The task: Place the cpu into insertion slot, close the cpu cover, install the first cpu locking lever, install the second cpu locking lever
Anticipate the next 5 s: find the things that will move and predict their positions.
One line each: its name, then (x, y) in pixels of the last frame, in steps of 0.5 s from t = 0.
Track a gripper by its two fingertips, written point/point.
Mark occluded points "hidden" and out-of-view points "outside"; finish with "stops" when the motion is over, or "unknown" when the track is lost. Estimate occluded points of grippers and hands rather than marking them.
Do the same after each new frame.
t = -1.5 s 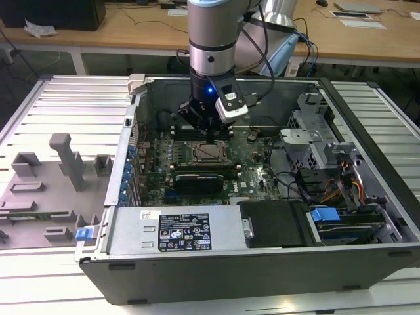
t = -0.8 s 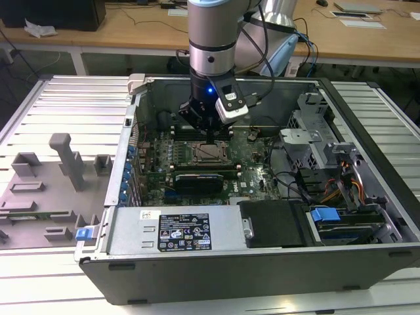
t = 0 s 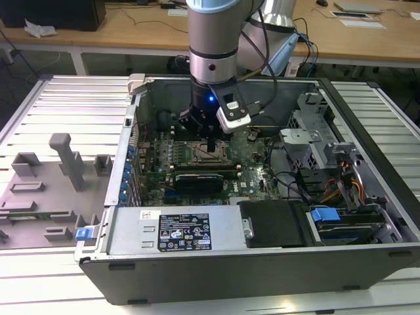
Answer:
metal cpu locking lever: (208, 153) (208, 154) (208, 155) (208, 156) (208, 158) (207, 160) stops
gripper: (211, 148)/(211, 148) (212, 152)/(211, 152) (212, 154)/(212, 153) (205, 154)/(205, 154) (204, 156)/(204, 156) (200, 158)/(199, 158) (199, 160)/(199, 160) (198, 156)/(198, 156) (197, 159)/(196, 159) (196, 161)/(195, 161) (194, 161)/(194, 161)

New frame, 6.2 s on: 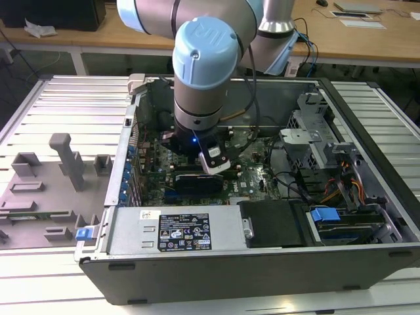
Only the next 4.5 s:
gripper: (192, 160)/(192, 160) (190, 161)/(190, 161) (190, 160)/(190, 160) (190, 155)/(190, 155) (190, 151)/(190, 151) (193, 154)/(193, 154) (202, 156)/(202, 156) (209, 156)/(208, 156) (209, 153)/(209, 153) (211, 149)/(211, 149)

